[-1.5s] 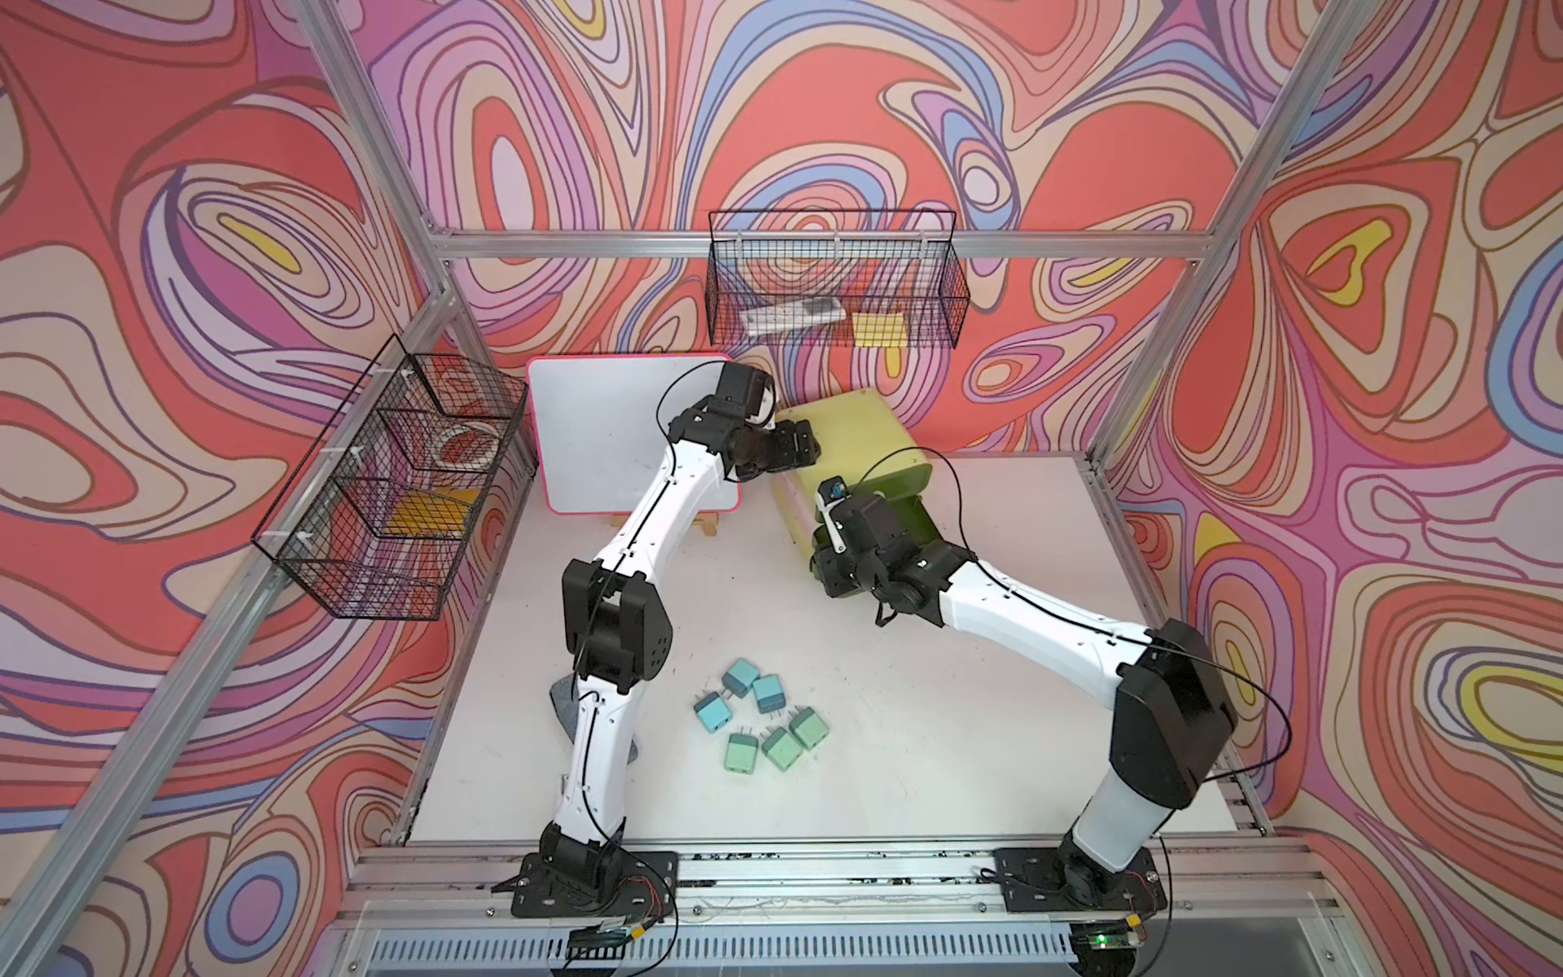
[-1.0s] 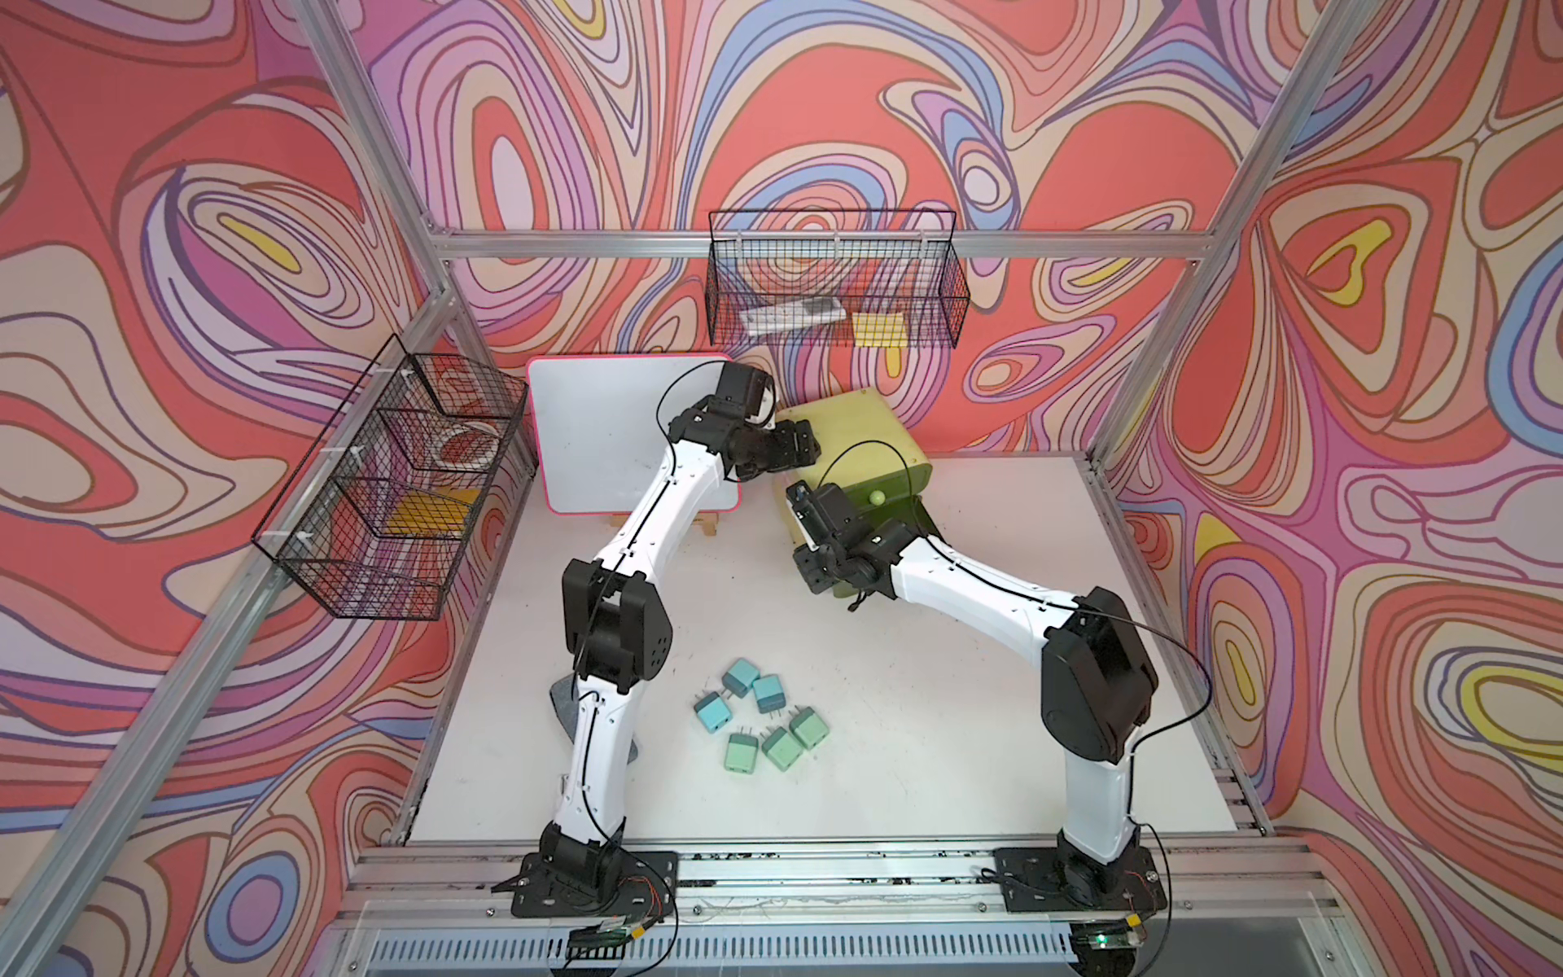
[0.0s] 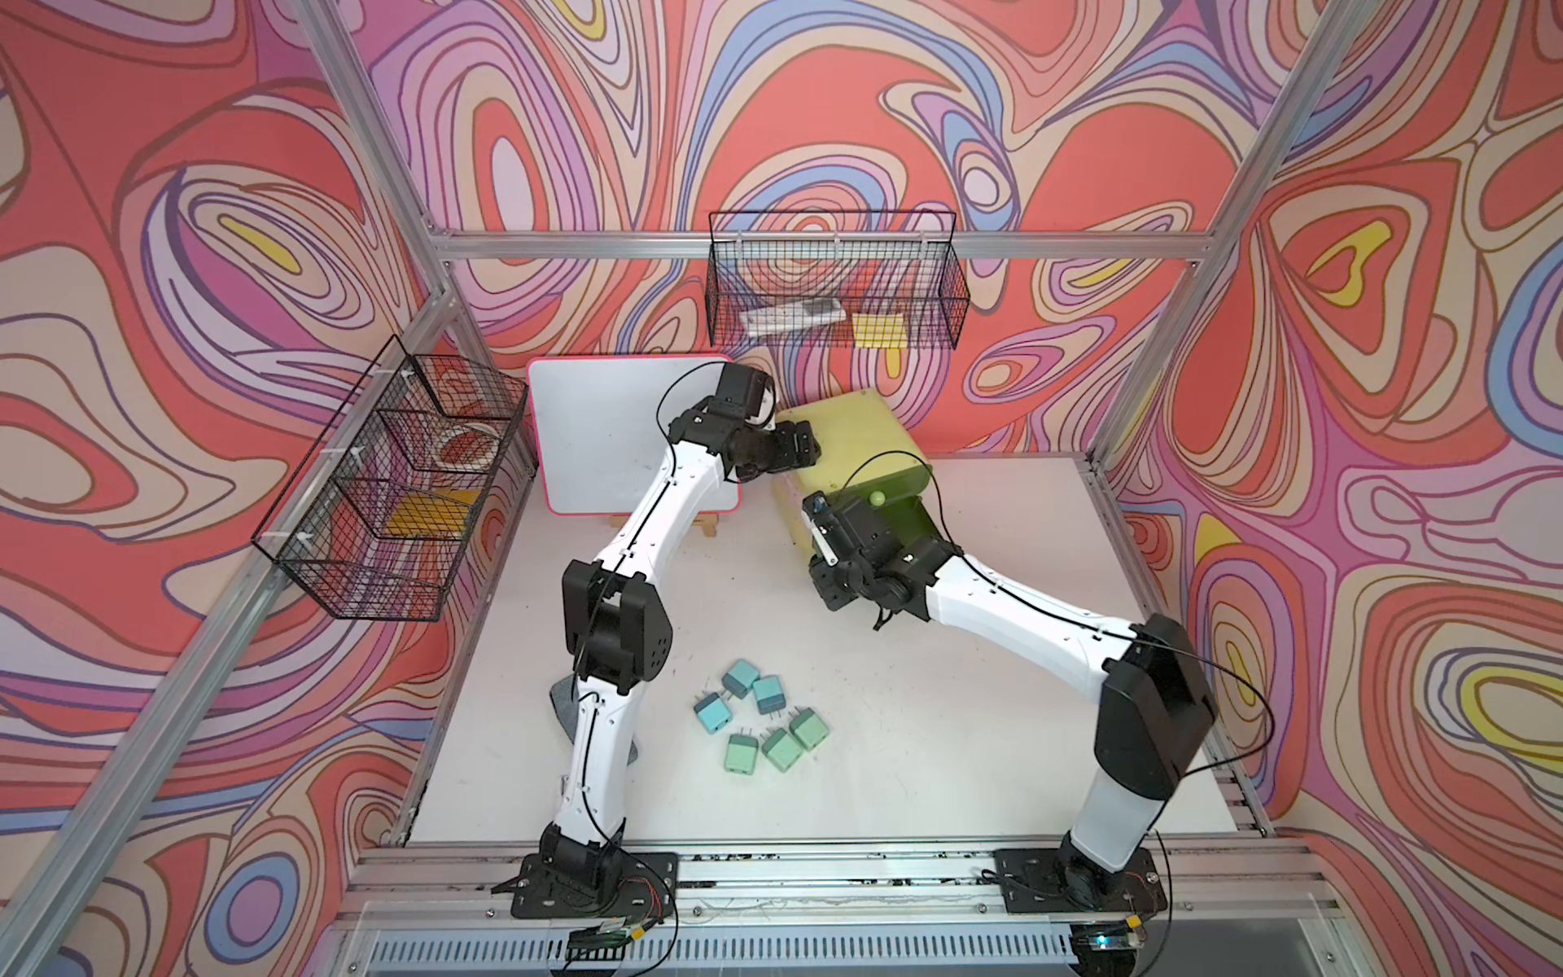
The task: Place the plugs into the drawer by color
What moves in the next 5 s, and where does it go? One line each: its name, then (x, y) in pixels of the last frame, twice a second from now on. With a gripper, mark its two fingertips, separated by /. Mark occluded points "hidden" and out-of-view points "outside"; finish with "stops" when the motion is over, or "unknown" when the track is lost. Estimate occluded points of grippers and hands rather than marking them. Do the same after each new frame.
blue plug: (769, 694) hidden hidden hidden hidden hidden hidden hidden hidden hidden (867, 557)
right gripper: (813, 576)/(830, 603) (793, 624)/(811, 637) (772, 672)/(791, 671) (775, 671)/(793, 668) (813, 595)/(828, 611) (824, 557)/(839, 576) (825, 558)/(840, 577) (825, 559)/(840, 579) (792, 597)/(814, 619) (756, 638)/(782, 662) (727, 670)/(752, 694)

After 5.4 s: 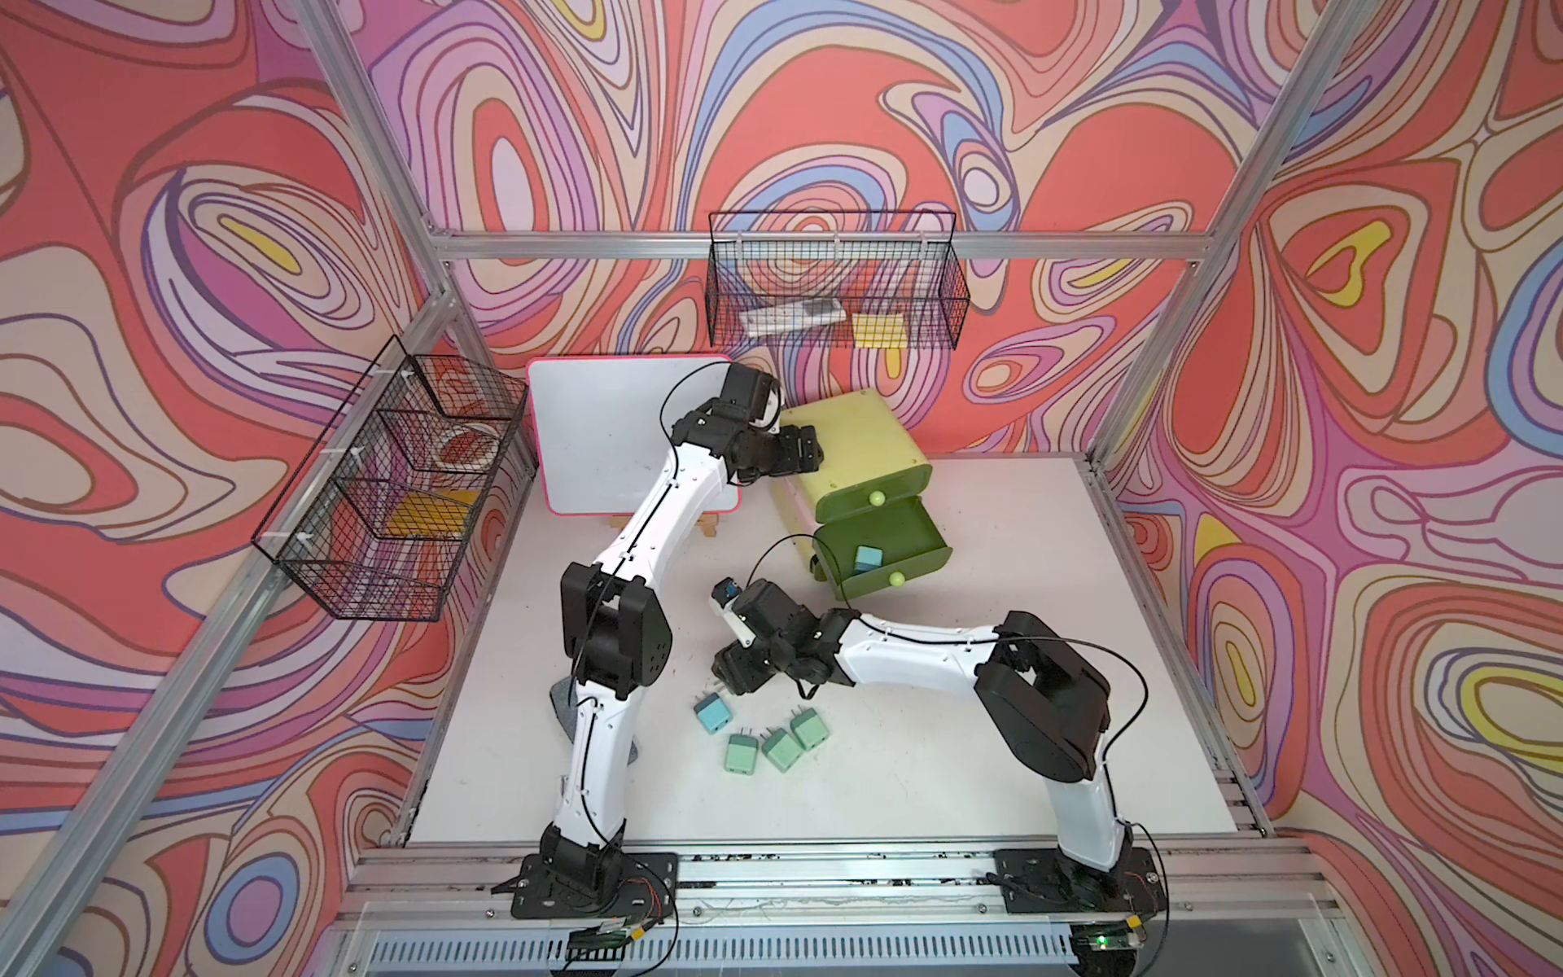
right gripper: (716, 669)/(738, 691) (723, 674)/(742, 694) (730, 672)/(750, 694) (789, 598)/(809, 622) (848, 564)/(862, 587) (869, 550)/(880, 572) (872, 545)/(882, 567) (874, 541)/(884, 563) (855, 567)/(867, 589) (855, 580)/(867, 602) (864, 563)/(875, 583)

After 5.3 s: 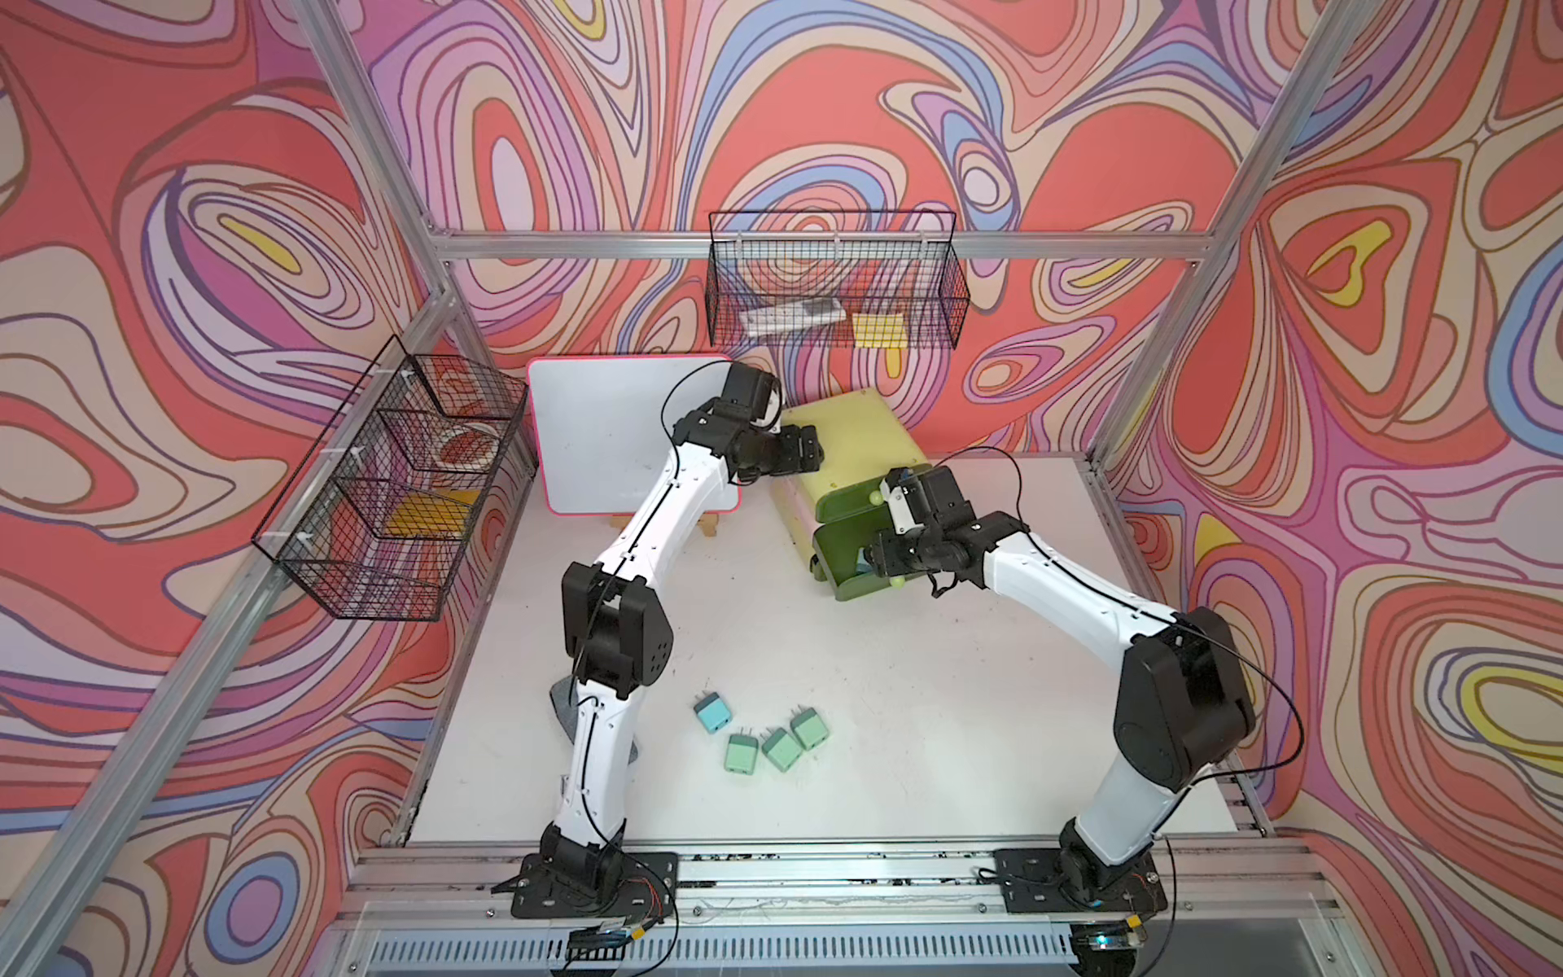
blue plug: (711, 711) (711, 711) (711, 711) (711, 711) hidden hidden (784, 620) hidden hidden hidden (891, 523)
right gripper: (869, 552)/(879, 572) (866, 544)/(878, 566) (821, 576)/(844, 603) (734, 689)/(757, 715) (711, 712)/(733, 735) (714, 699)/(736, 720) (799, 611)/(818, 633) (889, 549)/(899, 572) (897, 535)/(906, 559) (888, 526)/(896, 548) (882, 528)/(893, 552)

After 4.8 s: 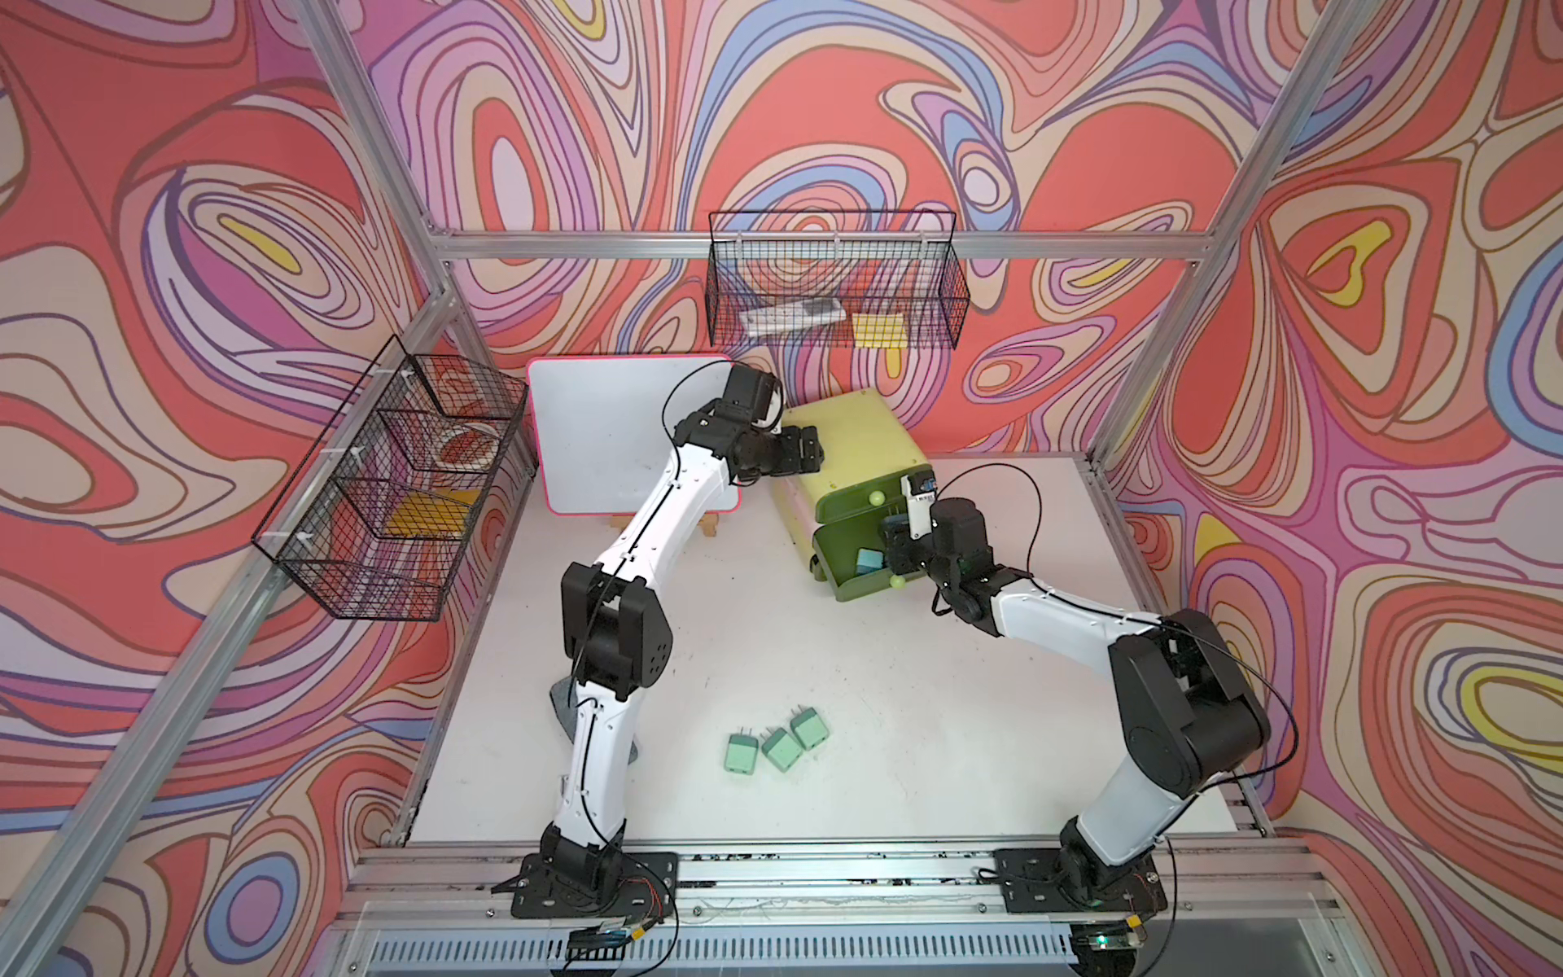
blue plug: (867, 559) (867, 559) (867, 559) (867, 559) (860, 544) (850, 528) hidden hidden hidden hidden hidden
green drawer with knob: (879, 542) (879, 542) (879, 542) (879, 542) (873, 531) (864, 515) stops
right gripper: (884, 528)/(894, 550) (881, 532)/(893, 561) (905, 593)/(918, 626) (881, 594)/(895, 624) (868, 572)/(881, 599) (857, 556)/(869, 581) (848, 548)/(860, 574) (869, 553)/(878, 573) (878, 554)/(886, 570) (872, 549)/(881, 564) (867, 545)/(874, 559)

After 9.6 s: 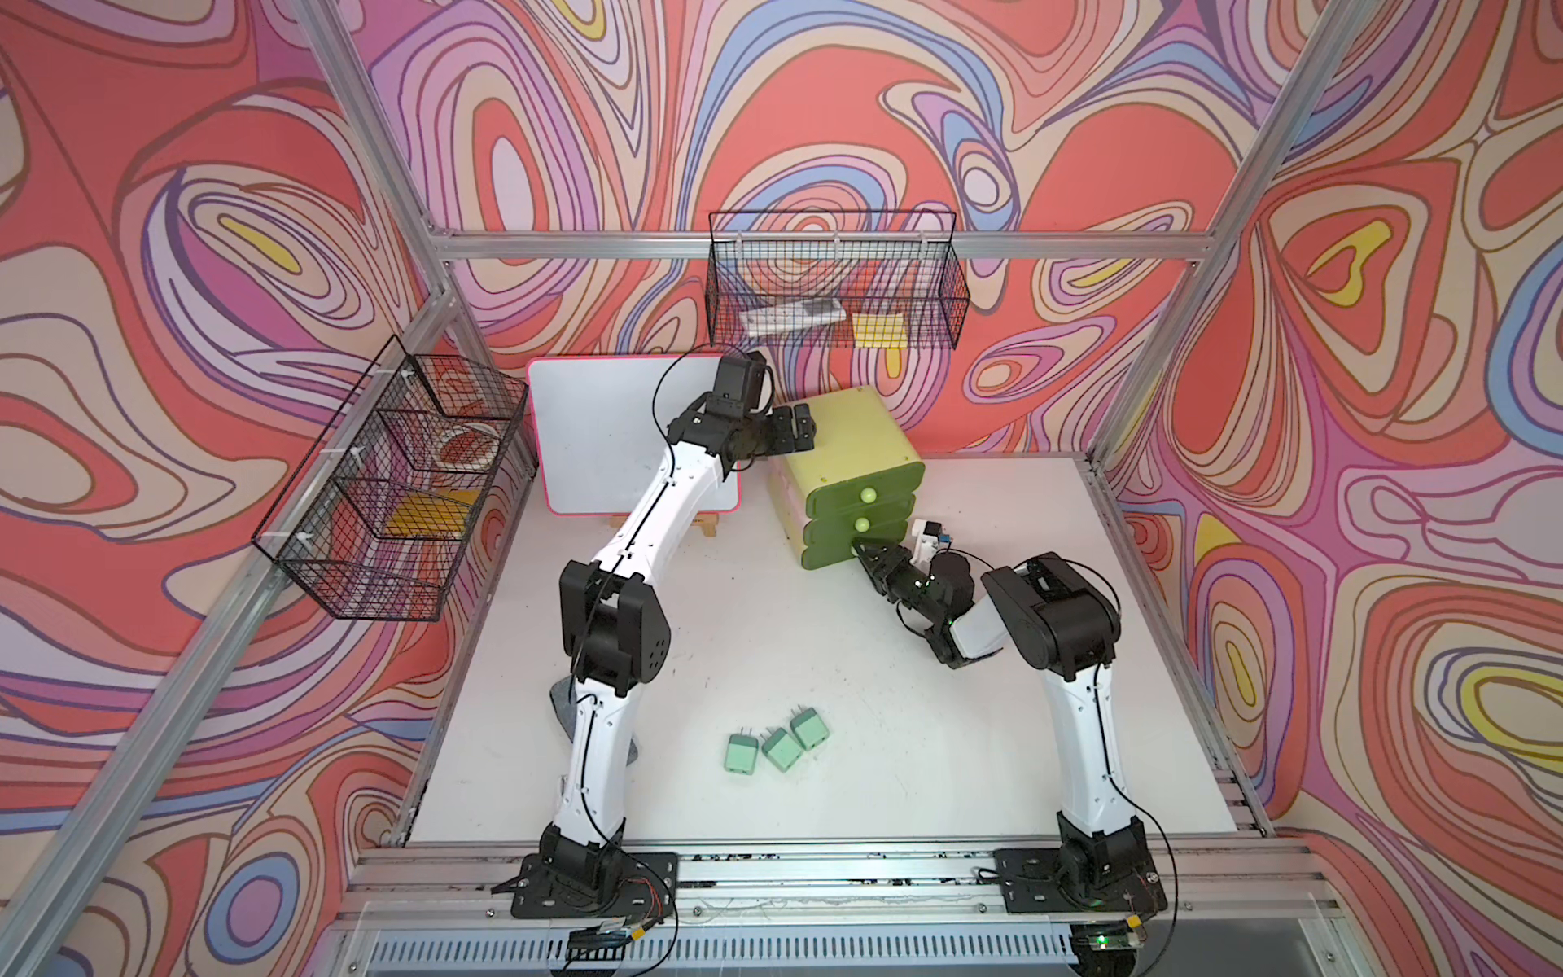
green drawer with knob: (852, 503) (858, 515) (863, 528) (867, 537) (867, 536) (864, 529) (861, 522) stops
green drawer with knob: (850, 532) (853, 543) (857, 553) stops
right gripper: (855, 545)/(864, 559) (862, 559)/(871, 572) (869, 573)/(877, 586) (876, 585)/(884, 598) (883, 583)/(892, 601) (887, 550)/(896, 572) (888, 547)/(893, 572) (876, 536)/(884, 563) (879, 541)/(892, 568) (867, 535)/(882, 562) (874, 544)/(866, 601)

